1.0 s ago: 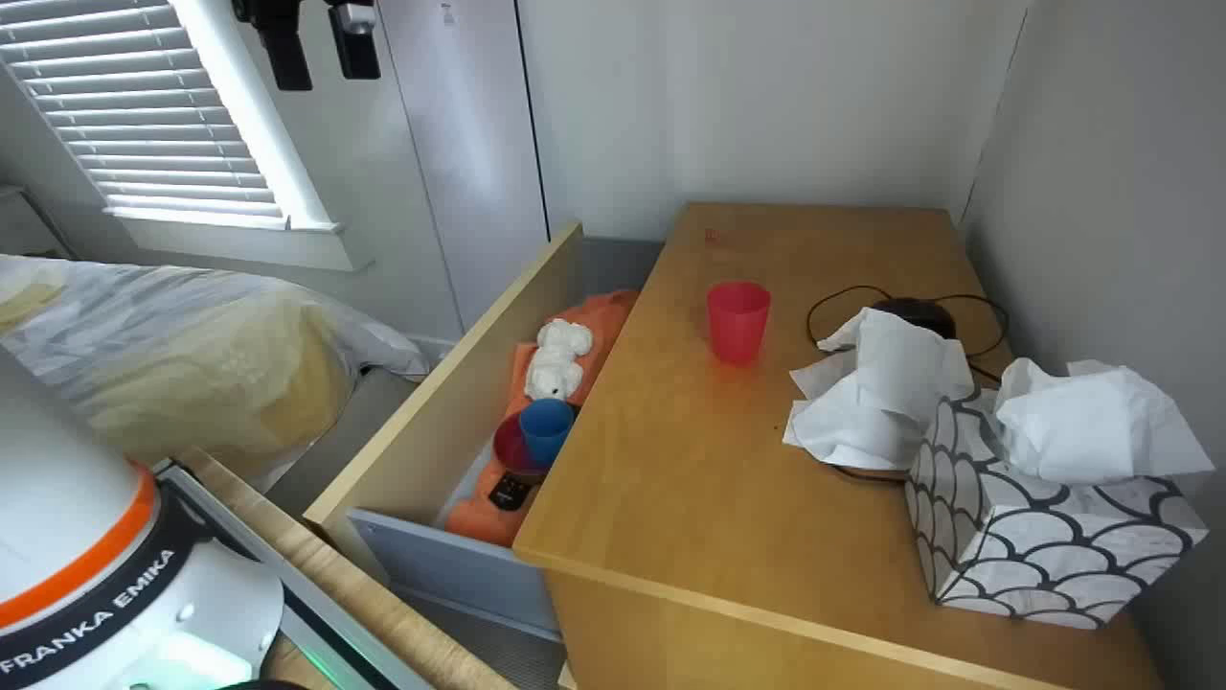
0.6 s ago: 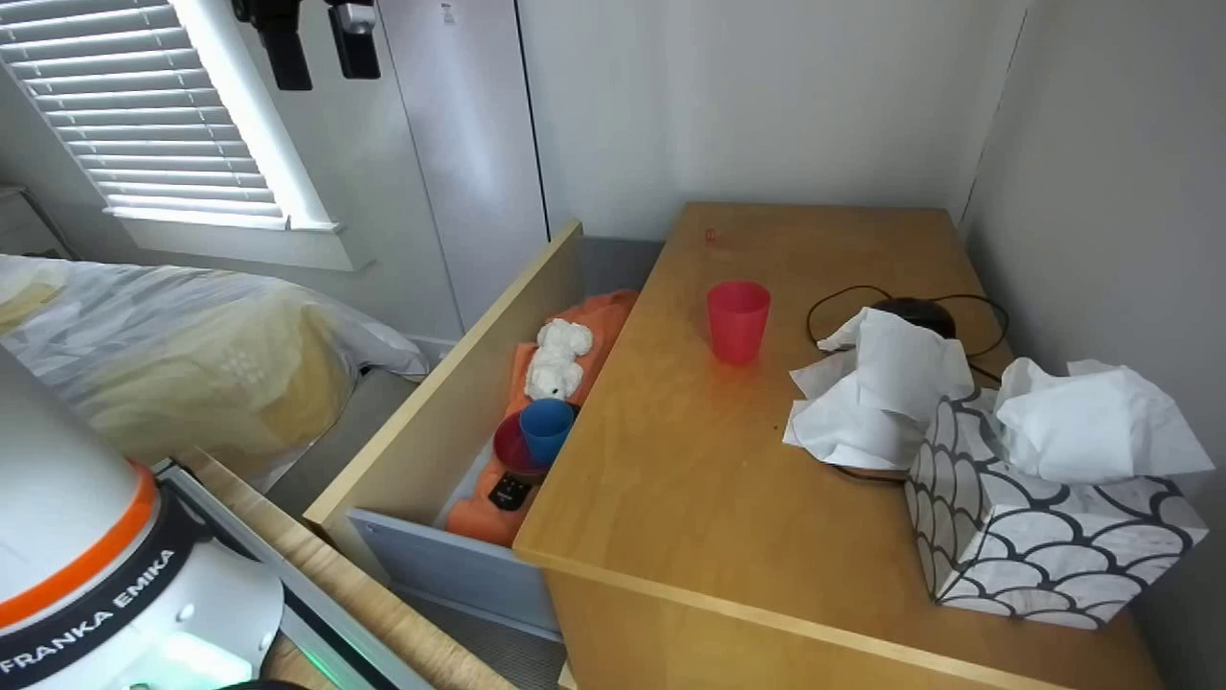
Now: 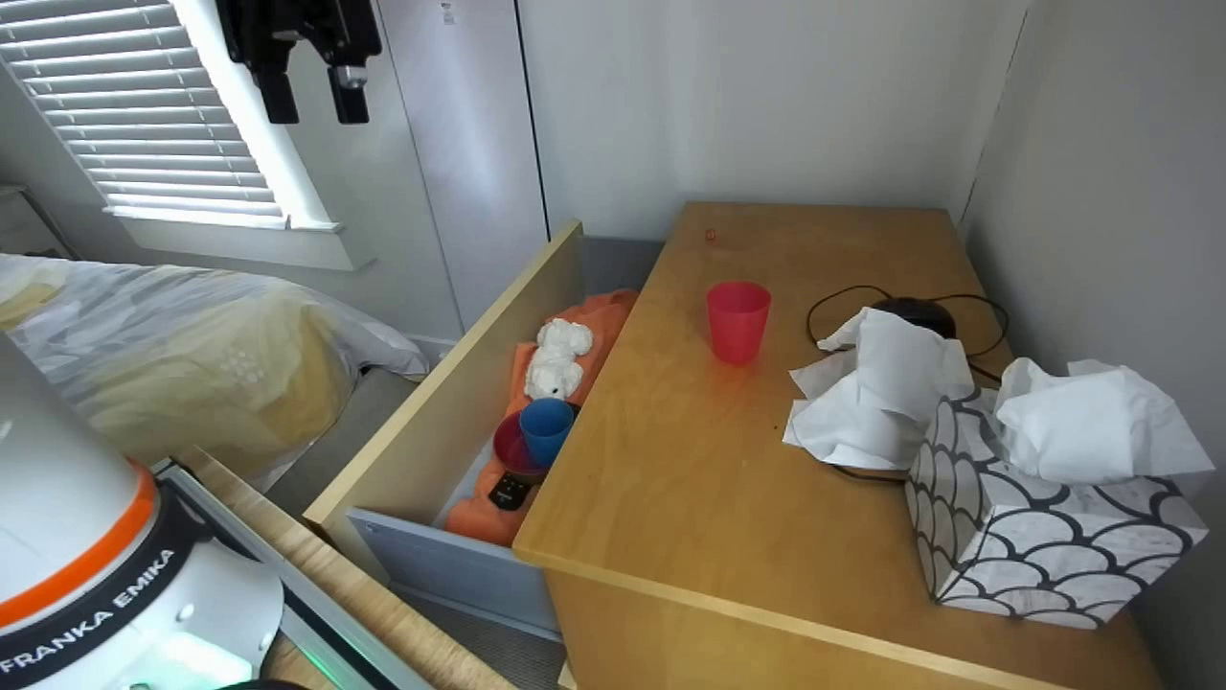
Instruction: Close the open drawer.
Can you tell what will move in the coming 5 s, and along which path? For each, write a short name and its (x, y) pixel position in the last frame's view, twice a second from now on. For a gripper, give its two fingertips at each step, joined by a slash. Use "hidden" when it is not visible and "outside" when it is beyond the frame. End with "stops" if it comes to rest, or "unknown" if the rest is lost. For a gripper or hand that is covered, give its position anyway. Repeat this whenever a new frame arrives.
wooden dresser drawer: (490, 433) (490, 433) (490, 433) (490, 433) (490, 433) (490, 433) (490, 433) (490, 433) (498, 434) (518, 435) (594, 443)
gripper: (358, 123)/(292, 125) (393, 179)/(336, 179) (417, 231)/(371, 224) (430, 267)/(403, 261) (437, 286)/(434, 285) (437, 283)/(436, 283) (439, 316)/(439, 316) (456, 340)/(455, 340) (466, 345)/(465, 345) (484, 346)/(483, 346) (583, 354)/(582, 354)

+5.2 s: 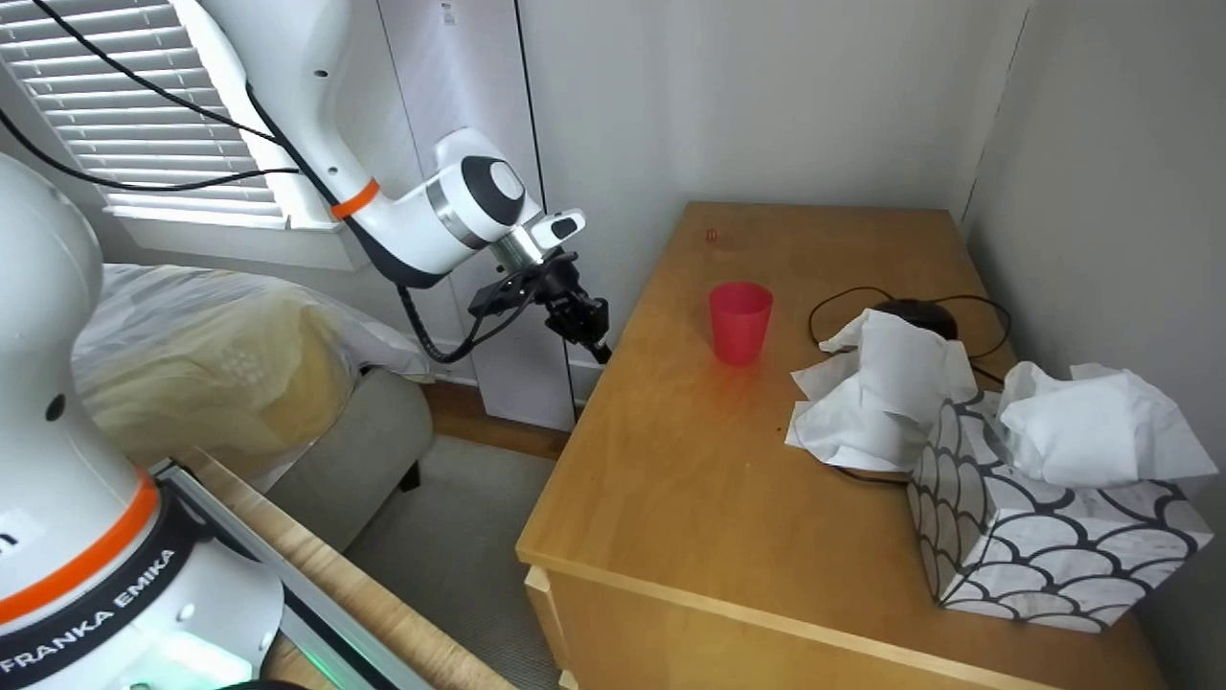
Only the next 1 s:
gripper: (604, 359)/(604, 359) (583, 349)/(583, 349) (568, 308)/(568, 308)

